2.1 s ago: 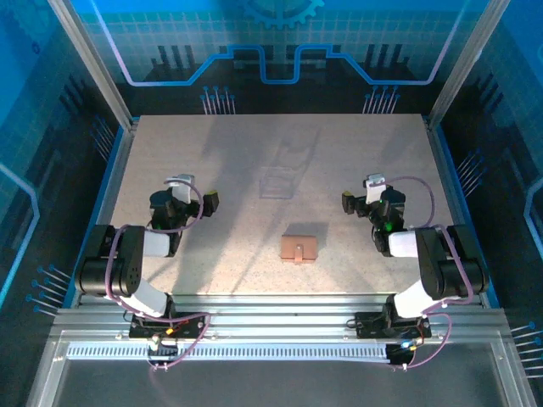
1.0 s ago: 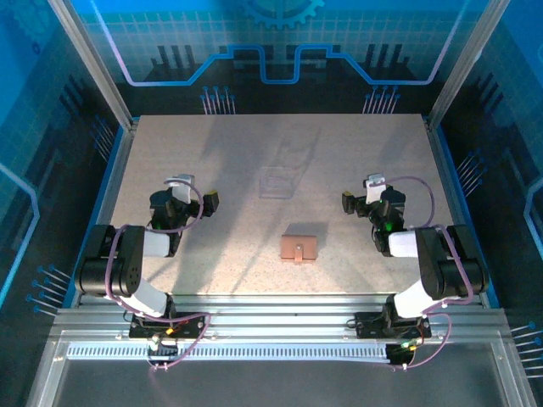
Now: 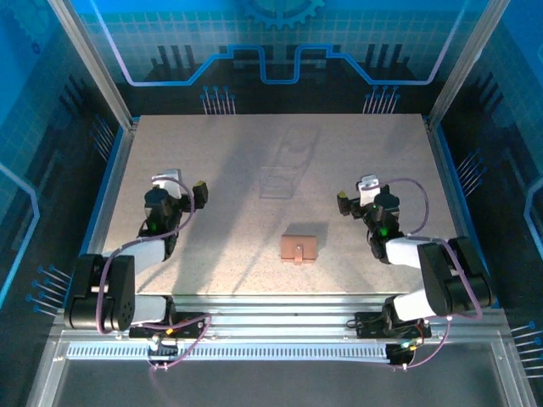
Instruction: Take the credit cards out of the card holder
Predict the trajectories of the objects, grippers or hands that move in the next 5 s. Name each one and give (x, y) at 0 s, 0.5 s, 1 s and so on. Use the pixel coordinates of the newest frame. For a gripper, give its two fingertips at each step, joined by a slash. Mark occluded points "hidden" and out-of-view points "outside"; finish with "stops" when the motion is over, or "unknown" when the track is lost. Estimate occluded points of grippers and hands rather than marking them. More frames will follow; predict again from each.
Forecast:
brown leather card holder: (299, 248) (299, 248) (299, 248) (299, 248) (299, 248) (297, 246) (294, 242) (287, 240) (272, 237) (260, 238) (260, 238)
robot's left gripper: (172, 184)/(201, 183) (178, 181)/(203, 172) (202, 182)/(226, 177) (194, 193)/(220, 190) (195, 198)/(220, 193) (196, 197)/(221, 192) (199, 199)/(224, 194) (199, 200)/(224, 194) (205, 206)/(229, 200) (226, 222)/(240, 216) (242, 230)/(253, 224)
robot's right gripper: (344, 192)/(373, 185) (329, 193)/(357, 182) (306, 221)/(332, 211) (291, 259)/(317, 253) (286, 269)/(312, 267) (288, 260)/(313, 261) (282, 249)/(307, 249) (275, 244)/(301, 243) (262, 238)/(286, 235) (260, 242)/(281, 240) (271, 239)/(285, 241)

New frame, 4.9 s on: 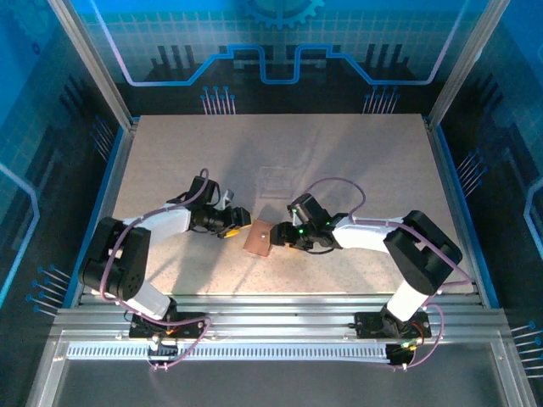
robot's left gripper: (240, 230)/(251, 224) (248, 234)/(259, 229) (250, 242)/(261, 236) (253, 241)/(263, 235) (256, 231)/(260, 229) (255, 232)/(257, 230) (254, 235)/(255, 234) stops
robot's right gripper: (272, 240)/(286, 242) (272, 238)/(285, 241) (276, 236)/(290, 238) (281, 234)/(295, 235) (274, 228)/(286, 228) (270, 227)/(279, 225) (265, 234)/(274, 232) (265, 238)/(275, 236) (266, 238)/(276, 236) (268, 238)/(273, 236) (269, 235)/(271, 235)

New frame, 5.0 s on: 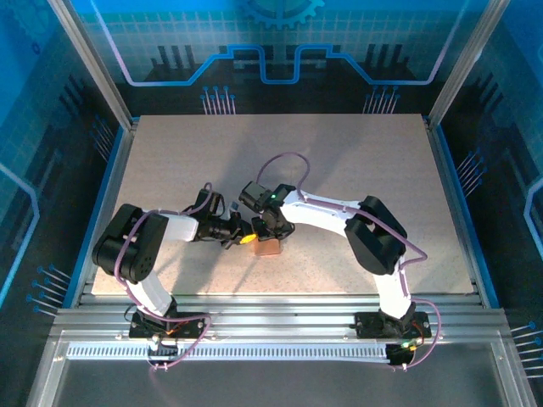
robot's left gripper: (255, 236)/(255, 236) (253, 239)/(253, 238) (255, 239)/(256, 239) (266, 237)/(266, 237) (268, 236)/(268, 236) (268, 236)/(268, 236) (267, 236)/(267, 236) (263, 236)/(263, 236) (252, 224)/(256, 221) (247, 229)/(253, 225) (242, 225)/(248, 221)
robot's right gripper: (269, 235)/(271, 235) (276, 234)/(276, 234) (273, 234)/(275, 234) (278, 234)/(285, 232) (274, 234)/(283, 232) (275, 235)/(284, 232) (278, 233)/(280, 233) (278, 231)/(278, 231) (274, 230)/(274, 230) (275, 225)/(275, 225) (271, 219)/(271, 219)

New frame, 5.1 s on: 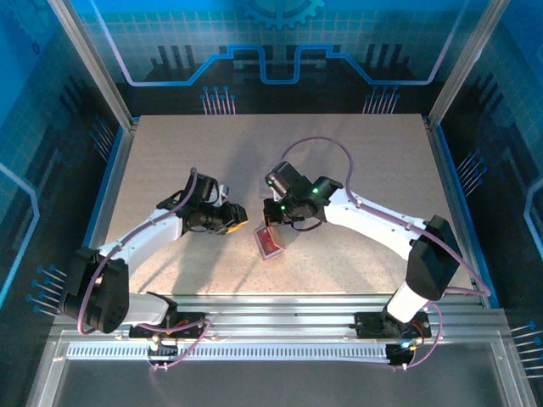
robot's left gripper: (240, 224)/(247, 220) (242, 230)/(249, 225) (261, 237)/(267, 234) (276, 240)/(282, 238) (279, 240)/(283, 238) (277, 243)/(281, 241) (278, 242)/(281, 240) (270, 233)/(273, 231) (263, 243)/(265, 242) (260, 246)/(263, 245) (260, 246)/(262, 245)
robot's right gripper: (269, 218)/(269, 218) (263, 221)/(263, 221) (279, 226)/(279, 226) (294, 232)/(302, 231) (281, 226)/(289, 226) (274, 234)/(278, 234) (282, 239)/(285, 239) (289, 244)/(290, 244) (294, 245)/(295, 245) (293, 247)/(294, 248) (285, 244)/(285, 245)

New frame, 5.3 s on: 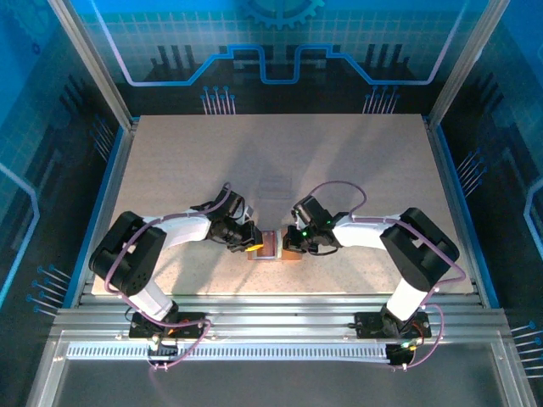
robot's right gripper: (285, 247)/(286, 247) (282, 242)/(284, 243) (269, 230)/(273, 231) (267, 235)/(272, 236) (268, 240)/(273, 241) (268, 242)/(274, 243) (270, 240)/(277, 241) (273, 241)/(280, 243) stops

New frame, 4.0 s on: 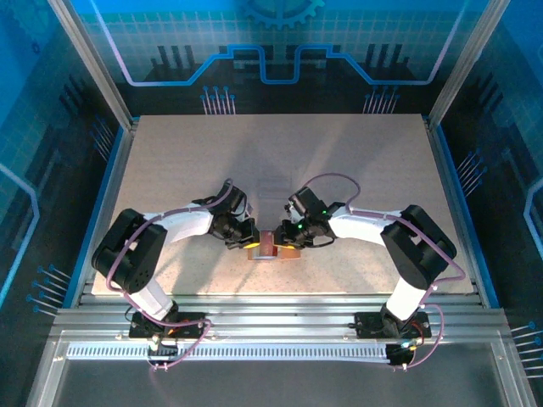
red credit card: (269, 243) (269, 243) (269, 243) (269, 243) (270, 243) (280, 243) stops
robot's right gripper: (276, 243)/(282, 245) (276, 244)/(282, 246) (274, 243)/(278, 245) (275, 244)/(277, 245) (278, 245)/(279, 245) (287, 244)/(288, 244) (293, 244)/(293, 245) (291, 243)/(293, 243) (289, 240)/(291, 241) stops

